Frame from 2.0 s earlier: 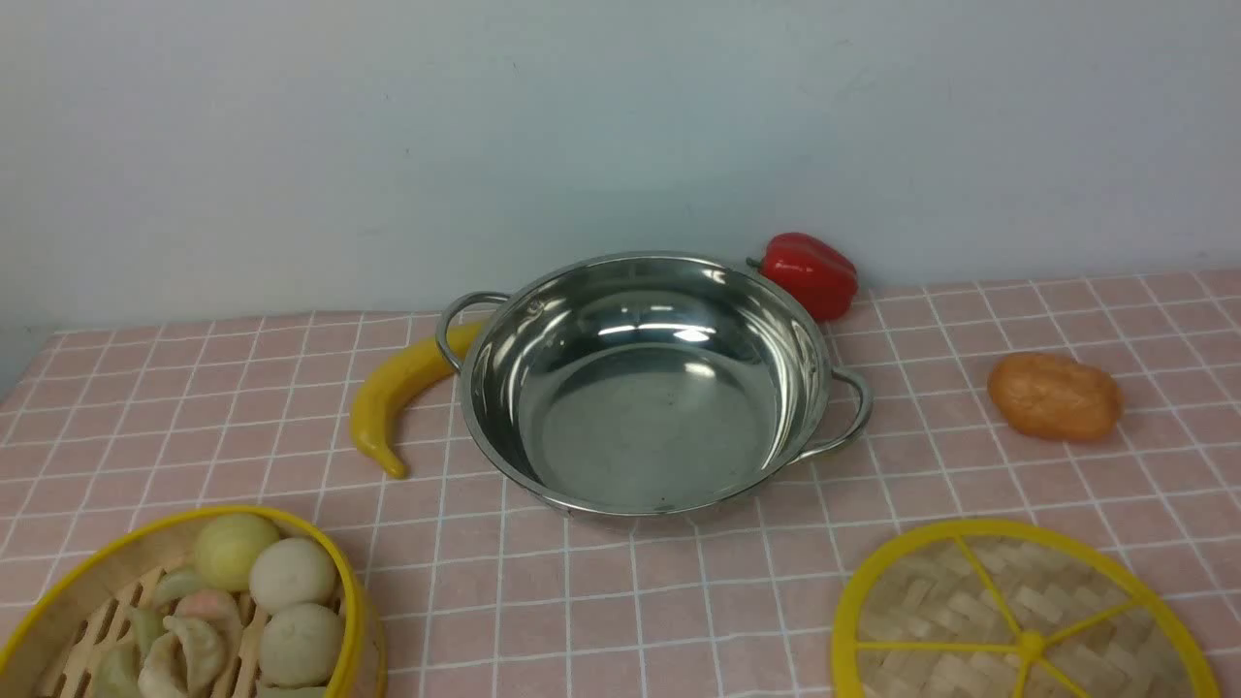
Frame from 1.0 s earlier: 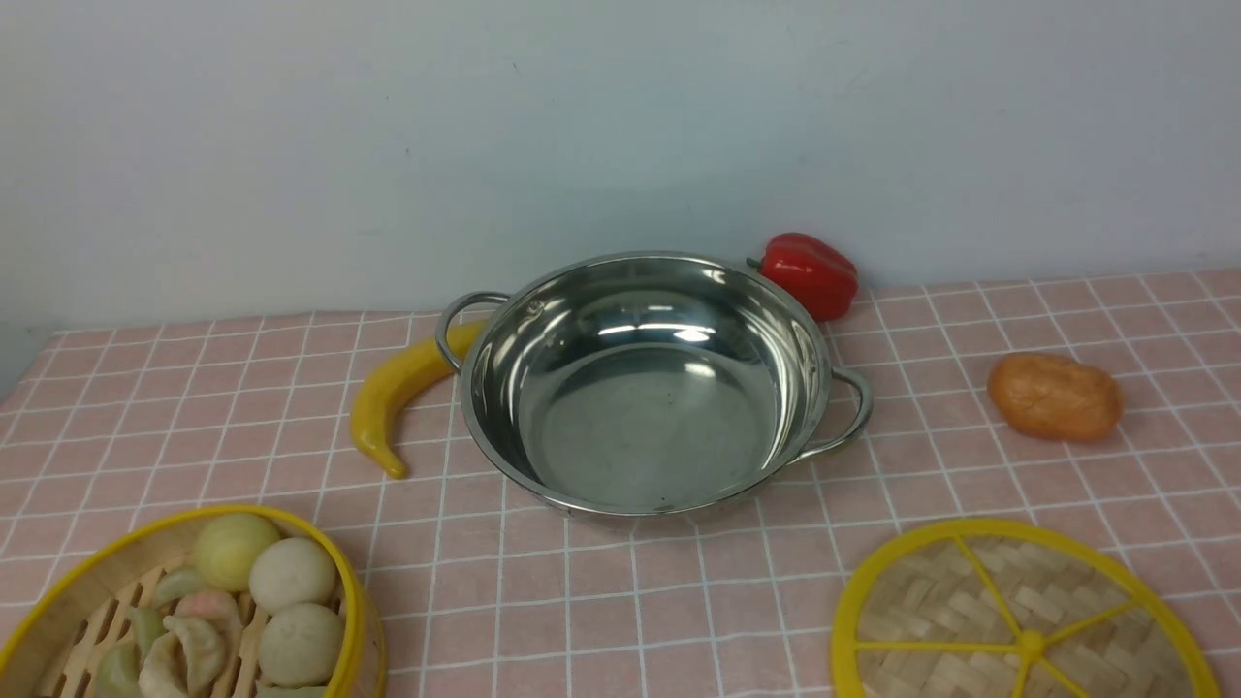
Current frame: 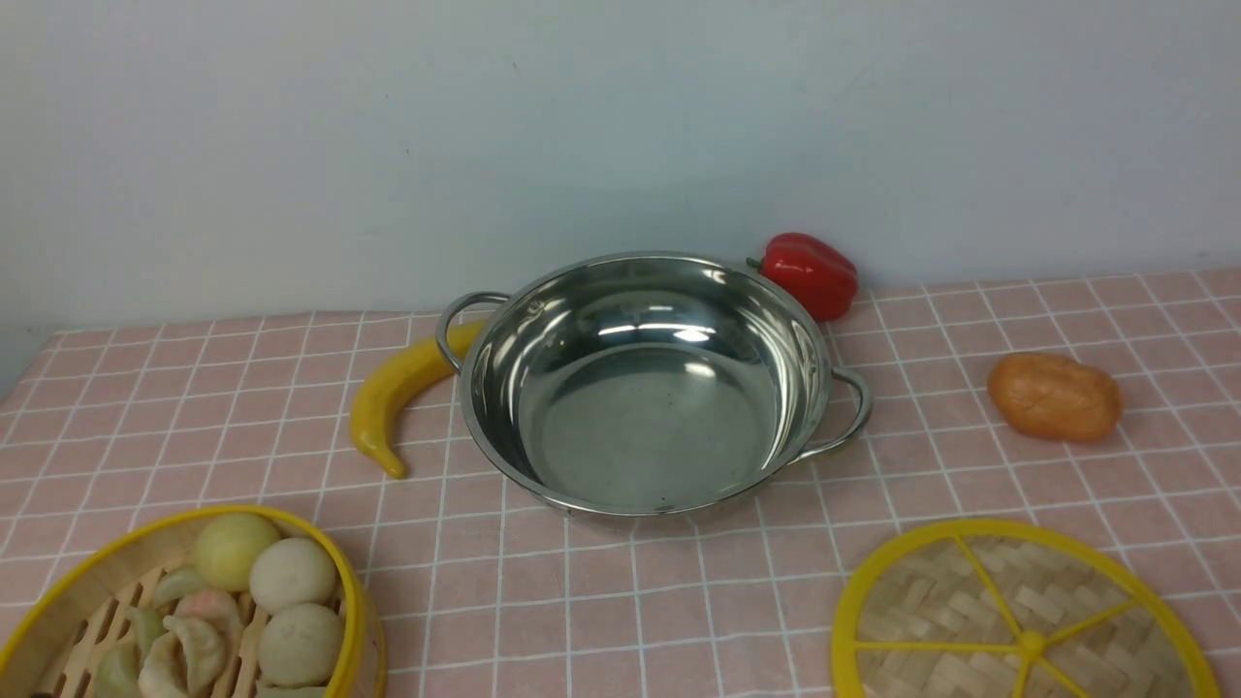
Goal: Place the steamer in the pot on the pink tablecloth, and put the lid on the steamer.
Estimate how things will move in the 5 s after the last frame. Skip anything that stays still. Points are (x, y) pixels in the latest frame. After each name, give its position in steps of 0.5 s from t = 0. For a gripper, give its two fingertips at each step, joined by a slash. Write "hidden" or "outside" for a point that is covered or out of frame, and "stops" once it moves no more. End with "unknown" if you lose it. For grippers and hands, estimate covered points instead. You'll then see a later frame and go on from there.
bamboo steamer with dumplings: (188, 644) (188, 644) (188, 644) (188, 644) (188, 644) (188, 644) (188, 644) (159, 570) (443, 265) (589, 311) (631, 362)
robot's left gripper: outside outside outside outside outside outside outside outside (399, 373)/(399, 383) (569, 425)/(566, 433) (603, 477)/(601, 485)

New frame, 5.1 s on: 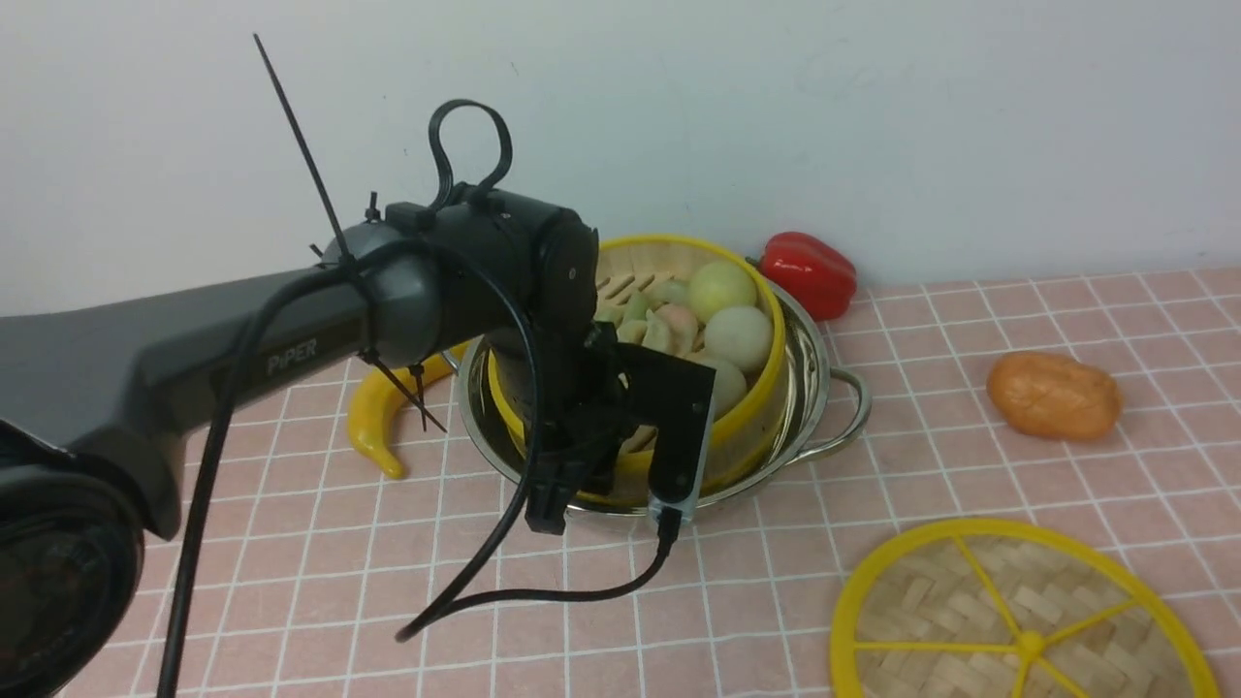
robot's left gripper: (605, 477)/(603, 485) (615, 445)/(605, 488) (573, 345)/(584, 414) (536, 103)/(536, 103) (531, 73)/(535, 74) (143, 350)/(152, 352) (58, 694)/(68, 694) outside stops

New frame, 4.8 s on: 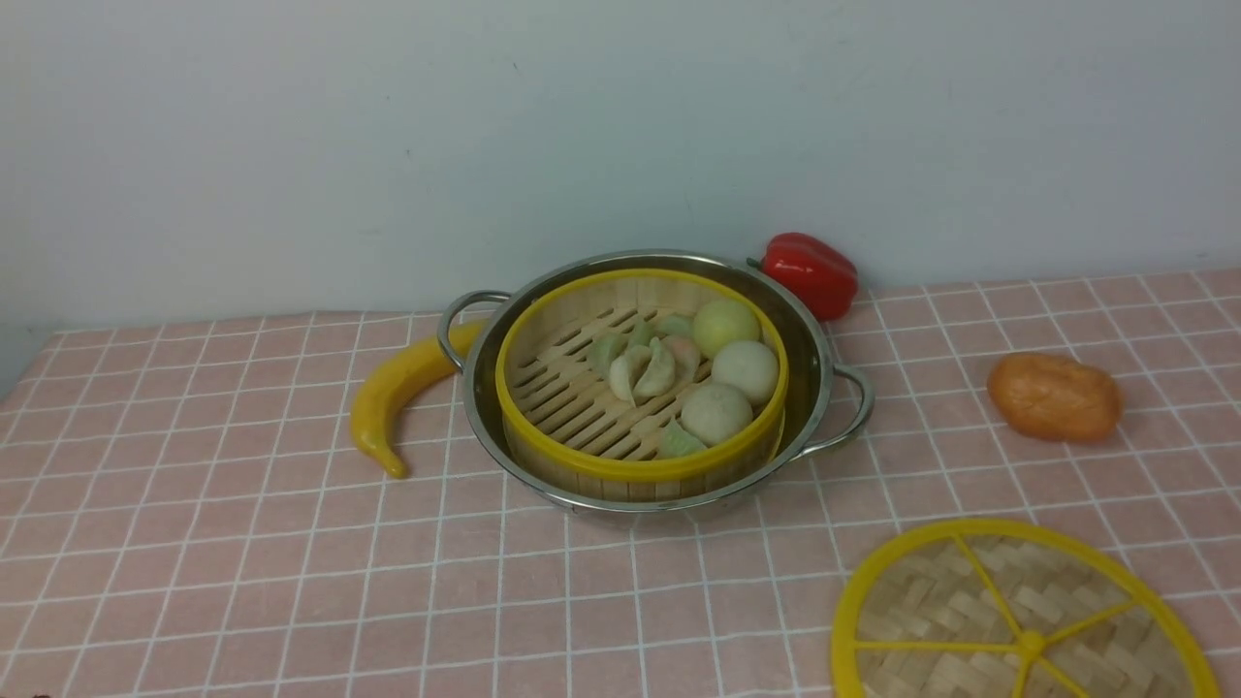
yellow-rimmed woven lid: (1028, 653) (1028, 653) (1028, 653) (1028, 653) (1028, 653) (999, 623) (857, 473) (715, 323) (660, 310) (650, 326) (646, 337)
robot's right gripper: outside outside (1144, 633)/(1178, 613) (1000, 603)/(1032, 582) (1016, 643)/(1049, 624) (1026, 671)/(1047, 660) (1028, 468)/(1052, 457) (766, 271)/(780, 253) (680, 302)/(692, 286) (662, 298)/(673, 282) (661, 307)/(673, 291)

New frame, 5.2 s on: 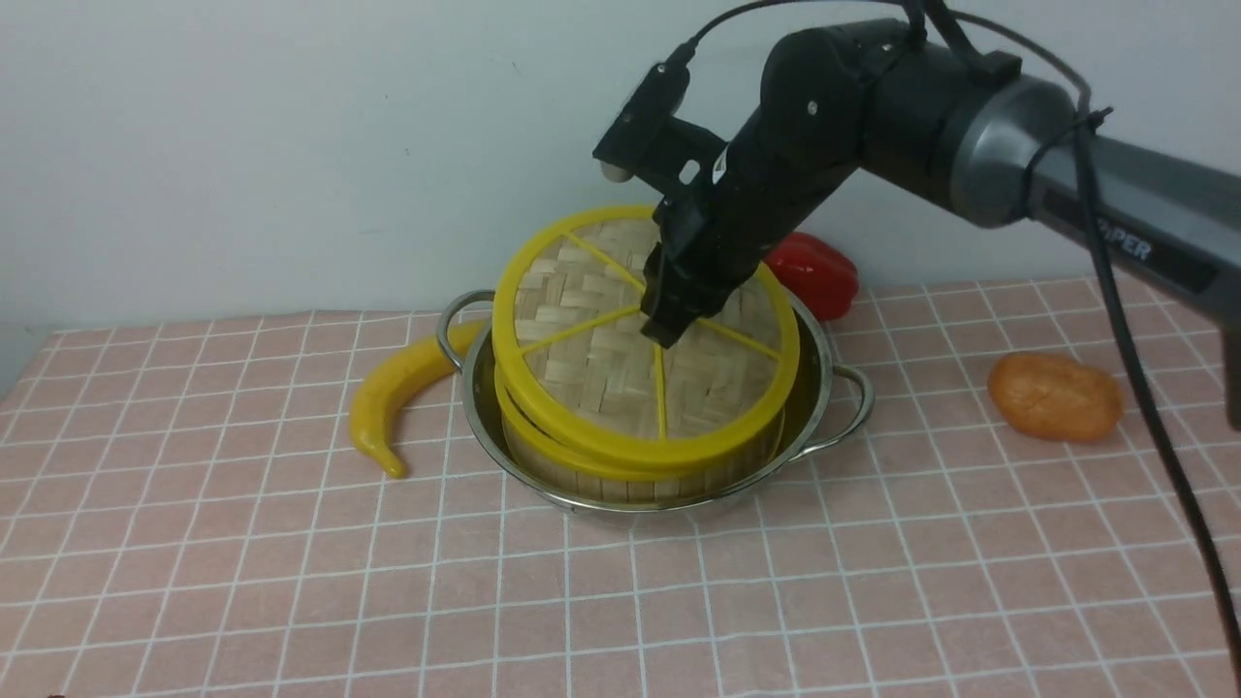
yellow-rimmed woven lid: (646, 339) (639, 346) (636, 362) stops
robot's right gripper: (654, 307)/(665, 291) (640, 309)/(651, 293) (633, 324)/(645, 308) (612, 214)/(665, 158) outside (719, 39)/(721, 39) (1103, 509)/(1111, 503) outside outside stops

